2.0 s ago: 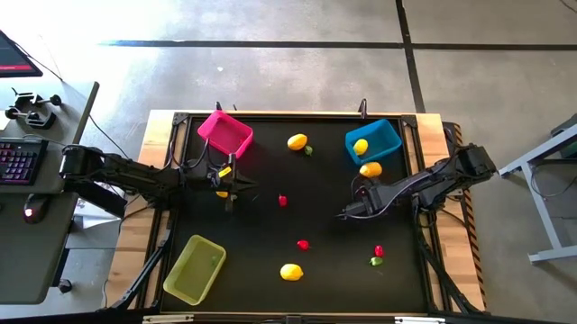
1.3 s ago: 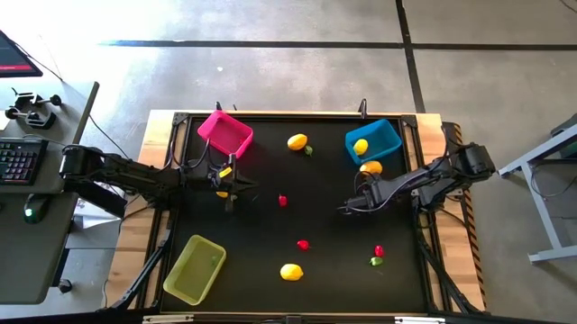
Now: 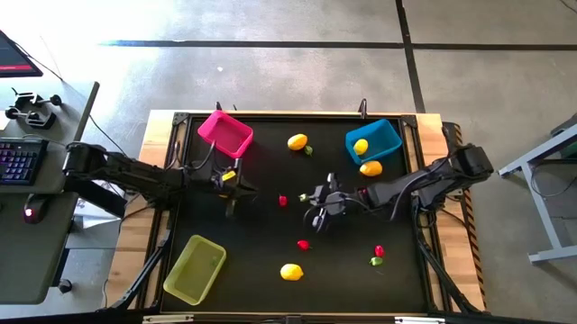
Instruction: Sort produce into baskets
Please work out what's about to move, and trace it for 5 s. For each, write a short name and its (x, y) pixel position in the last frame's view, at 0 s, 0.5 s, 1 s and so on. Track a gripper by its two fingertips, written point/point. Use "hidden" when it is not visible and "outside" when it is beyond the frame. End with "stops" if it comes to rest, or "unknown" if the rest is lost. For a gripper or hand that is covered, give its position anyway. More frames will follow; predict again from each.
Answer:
small green pepper: (303, 197) (299, 200) (298, 202) (298, 202) (296, 203) (273, 212) (250, 221) hidden hidden hidden hidden
left gripper: (258, 193)/(259, 189) (275, 200)/(278, 191) (286, 205)/(291, 194) (293, 208)/(298, 197) (294, 206)/(297, 201) (271, 215)/(275, 209) (248, 223)/(252, 218) (215, 246)/(220, 241) (203, 258)/(210, 255) (210, 248)/(217, 244) (218, 238)/(224, 234)

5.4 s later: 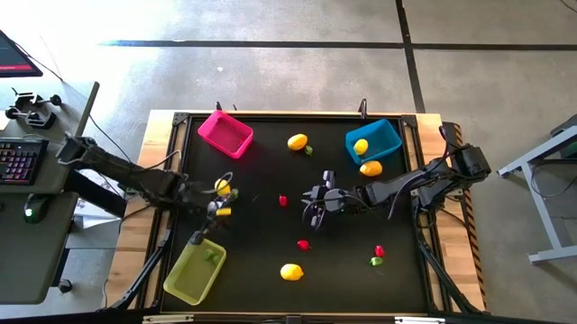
yellow lemon: (297, 141) (297, 141) (297, 141) (297, 141) (297, 141) (297, 141) hidden hidden hidden (329, 133) (365, 136)
left gripper: (224, 230)/(229, 226) (233, 215)/(237, 210) (243, 199)/(245, 195) (251, 186)/(252, 183) stops
right gripper: (302, 193)/(301, 201) (305, 186)/(303, 193) (307, 179)/(306, 185) (308, 170)/(306, 176) (301, 154)/(298, 163) (296, 142)/(294, 154) (296, 137)/(294, 151) (297, 135)/(295, 149) (304, 131)/(302, 145) (329, 127)/(327, 141) (366, 130)/(363, 144)

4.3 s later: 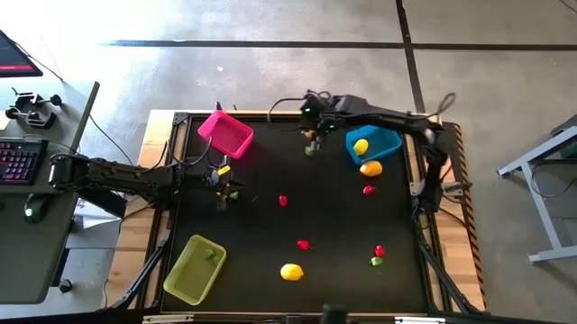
yellow lemon: (312, 132) (355, 135) (371, 138) (371, 138) hidden hidden (372, 140) stops
right gripper: (312, 126)/(310, 140) (355, 129)/(353, 143) (371, 132)/(368, 146) (372, 132)/(369, 145) (371, 131)/(366, 147) (368, 131)/(363, 148) (356, 143)/(352, 158) (358, 172)/(358, 186) (365, 206)/(369, 217) (372, 239)/(380, 249) (374, 246)/(382, 255)

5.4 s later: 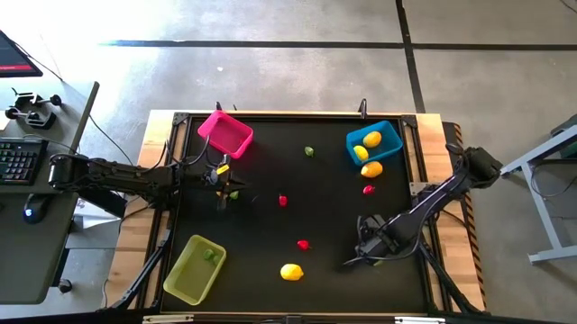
small red pepper: hidden hidden (303, 186) (270, 163) (244, 148) (243, 145) (241, 142) stops
left gripper: (250, 188)/(250, 185) (250, 184)/(250, 182) (244, 176)/(244, 174) (241, 165)/(240, 163) (241, 158)/(240, 156) (236, 153)/(235, 150) (232, 147)/(231, 144) (232, 147)/(231, 144) (232, 147)/(231, 144) (233, 148)/(232, 145) (234, 152)/(233, 149)
right gripper: (375, 248)/(380, 254) (347, 221)/(350, 228) (303, 182)/(303, 189) (271, 159)/(269, 166) (245, 145)/(243, 151) (244, 142)/(241, 149) (243, 139)/(239, 146) (244, 135)/(238, 150) (245, 146)/(240, 161) (246, 156)/(242, 171) (262, 161)/(258, 174)

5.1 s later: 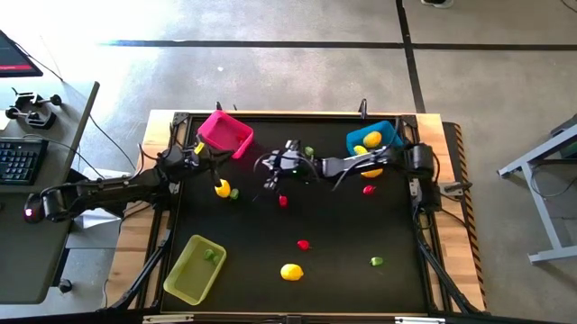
small green pepper: (234, 193) (234, 193) (234, 193) (234, 193) hidden hidden hidden hidden hidden (205, 266) (206, 267)
left gripper: (234, 153)/(234, 150) (241, 167)/(241, 163) (248, 181)/(248, 176) (238, 196)/(239, 184) (235, 198)/(237, 187) (226, 211)/(230, 203) (217, 227)/(221, 221) (207, 243)/(212, 238) (201, 256)/(207, 251) (197, 261)/(211, 252) (209, 229)/(220, 220)
right gripper: (266, 161)/(262, 174) (273, 169)/(271, 181) (281, 177)/(279, 188) (285, 183)/(283, 193) stops

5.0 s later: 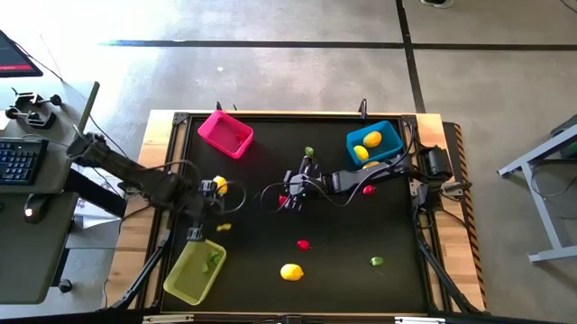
left gripper: (208, 230)/(219, 221) (219, 216)/(227, 207) (230, 214)/(237, 204) (250, 211)/(256, 200) (270, 207)/(276, 196) (280, 206)/(285, 195) (281, 201)/(283, 194) (272, 180)/(274, 173) (249, 150)/(248, 143) (229, 132)/(225, 125) (232, 133)/(226, 121)
right gripper: (285, 183)/(283, 193) (285, 183)/(283, 193) (288, 185)/(285, 196) (296, 188)/(293, 198) (304, 187)/(303, 194) (308, 183)/(308, 187) stops

